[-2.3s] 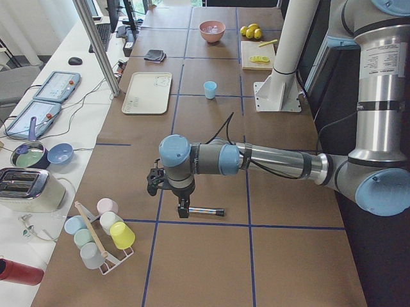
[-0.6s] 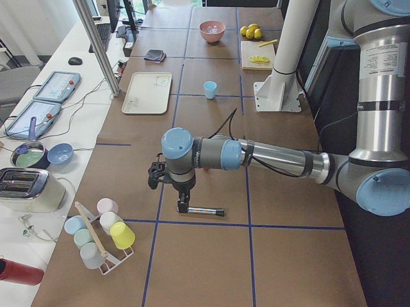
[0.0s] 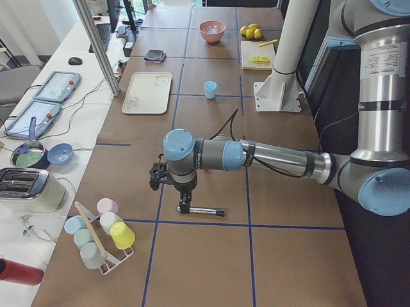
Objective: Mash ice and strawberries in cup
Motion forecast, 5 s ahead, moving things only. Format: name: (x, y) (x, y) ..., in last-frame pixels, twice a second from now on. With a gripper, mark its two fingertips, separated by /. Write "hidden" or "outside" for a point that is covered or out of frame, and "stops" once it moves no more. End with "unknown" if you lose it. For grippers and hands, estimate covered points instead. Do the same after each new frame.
robot's right gripper: (204, 6)/(204, 1) (204, 6)/(204, 2) (205, 8)/(204, 3) (208, 16)/(207, 11) (209, 23)/(208, 17) (209, 26)/(210, 20) (209, 29)/(210, 23) (209, 31)/(210, 25) (209, 30)/(210, 27) (209, 29)/(209, 27) (203, 23)/(203, 21)

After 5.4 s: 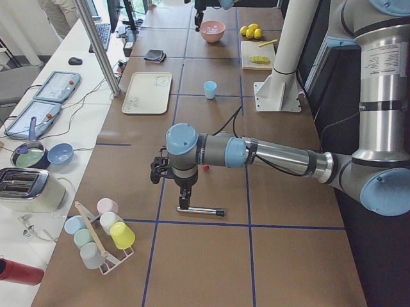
robot's left gripper: (187, 205)/(190, 183) (186, 204)/(190, 182) (188, 196)/(191, 173) (189, 195)/(192, 173) (189, 194)/(192, 172) (189, 185)/(192, 164) (195, 167)/(197, 149) (197, 165)/(199, 147) stops
robot's right gripper: (197, 30)/(198, 29) (202, 51)/(203, 50) (209, 73)/(211, 72) (209, 80)/(211, 79) (209, 82)/(211, 81) (205, 78)/(211, 74) (199, 48)/(205, 45) (205, 30)/(208, 25) (208, 26)/(211, 19) stops

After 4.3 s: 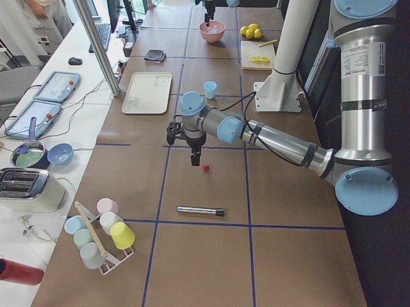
robot's right gripper: (208, 26)/(212, 19) (207, 26)/(213, 21) (207, 27)/(214, 22) (208, 26)/(217, 23) (209, 27)/(217, 24) (208, 26)/(217, 24) (208, 27)/(217, 25) (210, 28)/(217, 26) (213, 28)/(217, 27) (214, 28)/(216, 27) (210, 24)/(213, 23)

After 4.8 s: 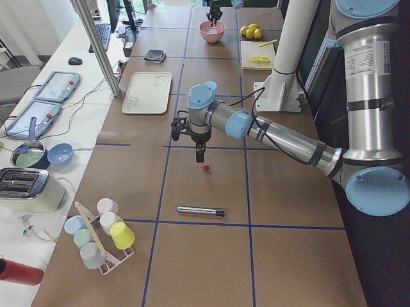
robot's right gripper: (212, 26)/(215, 25) (205, 21)/(207, 21) (202, 27)/(204, 26) (203, 44)/(205, 44) (210, 65)/(211, 64) (211, 79)/(213, 78) (211, 84)/(213, 81) (201, 68)/(208, 63) (199, 37)/(204, 32) (206, 25)/(209, 19) (208, 26)/(211, 19)

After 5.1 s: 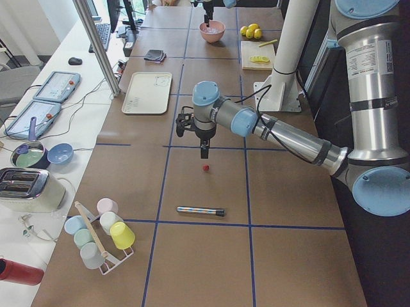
robot's right gripper: (208, 26)/(211, 19) (211, 29)/(214, 23) (213, 32)/(216, 25) (213, 32)/(215, 27) (214, 31)/(215, 29) (212, 28)/(213, 27) (203, 30)/(204, 29) (202, 48)/(205, 48) (207, 70)/(210, 70) (210, 81)/(212, 80) (209, 82)/(213, 81)

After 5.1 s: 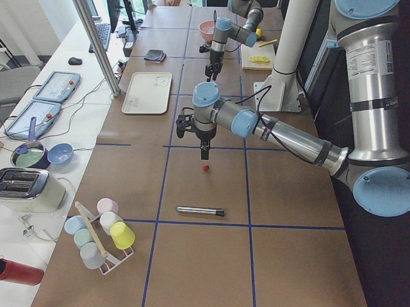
red strawberry: (206, 168) (206, 168) (206, 168) (206, 168) (206, 168) (206, 168) (206, 168) (206, 163) (206, 159) (206, 155) hidden
robot's left gripper: (205, 158)/(206, 140) (205, 161)/(206, 143) (202, 168)/(202, 151) (200, 169)/(200, 153) (202, 171)/(202, 156) (203, 173)/(203, 159) (204, 173)/(203, 160) (204, 173)/(204, 163) (204, 170)/(204, 165) (204, 151)/(203, 146) (202, 103)/(201, 98)
robot's right gripper: (209, 82)/(213, 80) (203, 73)/(211, 70) (198, 48)/(206, 46) (198, 45)/(206, 43) (197, 43)/(205, 41) (196, 44)/(204, 41) (196, 44)/(204, 42) (196, 44)/(204, 42) (196, 44)/(204, 42) (196, 43)/(203, 41) (193, 41)/(202, 39)

